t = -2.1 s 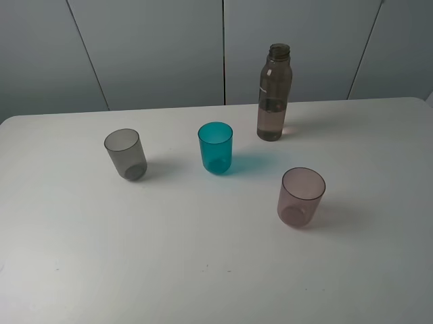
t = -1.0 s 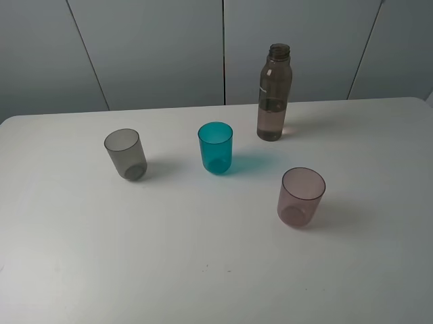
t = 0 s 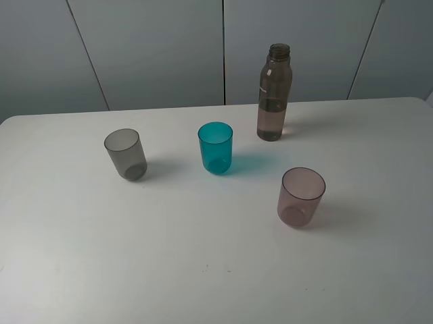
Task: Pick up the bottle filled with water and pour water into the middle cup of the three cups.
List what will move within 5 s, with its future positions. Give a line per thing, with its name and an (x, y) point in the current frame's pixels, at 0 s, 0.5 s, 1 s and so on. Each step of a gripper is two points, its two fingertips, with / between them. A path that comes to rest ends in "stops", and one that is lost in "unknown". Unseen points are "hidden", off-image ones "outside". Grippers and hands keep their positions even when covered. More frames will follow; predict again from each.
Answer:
black robot gripper: outside outside outside (320, 80)/(319, 73) (308, 101)/(307, 95) (283, 117)/(284, 113) (263, 120)/(266, 117) (269, 119)/(278, 114) (278, 117)/(297, 109) (271, 116)/(298, 103) (266, 114)/(293, 100)

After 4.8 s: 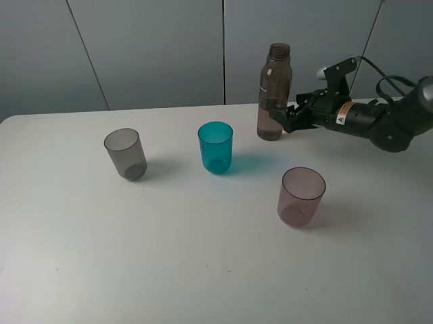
translucent brown bottle: (274, 94) (274, 94) (274, 94) (274, 94) (274, 94) (273, 94) (272, 95) (274, 89) (281, 67) (273, 76) (274, 83)
black robot gripper: (269, 113)/(296, 99) (262, 115)/(288, 100) (256, 110)/(281, 97) (249, 109)/(274, 94) (247, 110)/(272, 96) (247, 108)/(272, 95) (250, 107)/(270, 96) (252, 101)/(273, 90) (259, 82)/(283, 70) (254, 94)/(278, 80) (261, 102)/(281, 84)

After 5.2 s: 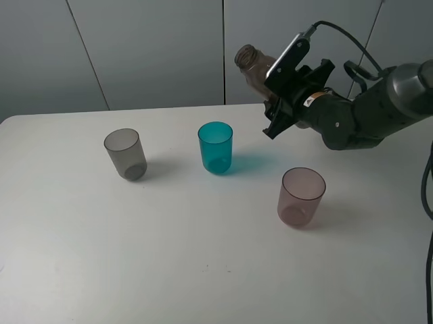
translucent brown bottle: (275, 86) (276, 89) (276, 91) (277, 92) (277, 93) (277, 93) (277, 93) (277, 90) (276, 84) (275, 80) (273, 77)
black robot gripper: (265, 105)/(283, 85) (268, 108)/(281, 85) (272, 109)/(280, 84) (275, 110)/(279, 84) (278, 111)/(279, 84) (280, 110)/(279, 84) (281, 109)/(278, 83) (280, 106)/(277, 80) (280, 100)/(275, 75) (280, 95)/(274, 70) (279, 93)/(271, 68)

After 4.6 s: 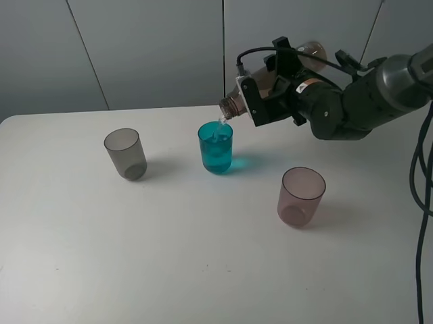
translucent brown bottle: (275, 79) (272, 77) (269, 77) (265, 78) (272, 70) (306, 58) (328, 66) (320, 85) (320, 92) (321, 99) (321, 101)
black robot gripper: (280, 95)/(273, 70) (279, 92)/(270, 68) (273, 93)/(268, 68) (266, 94)/(266, 68) (262, 88)/(275, 67) (281, 74)/(308, 63) (301, 77)/(329, 70) (295, 97)/(322, 87) (291, 104)/(321, 93) (294, 113)/(325, 103) (316, 126)/(338, 117)

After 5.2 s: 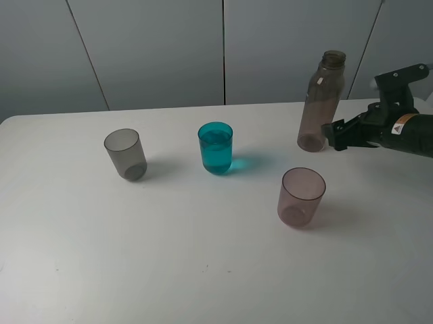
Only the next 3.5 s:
black robot gripper: (323, 130)/(342, 122) (399, 67)/(400, 58) outside outside outside outside outside outside

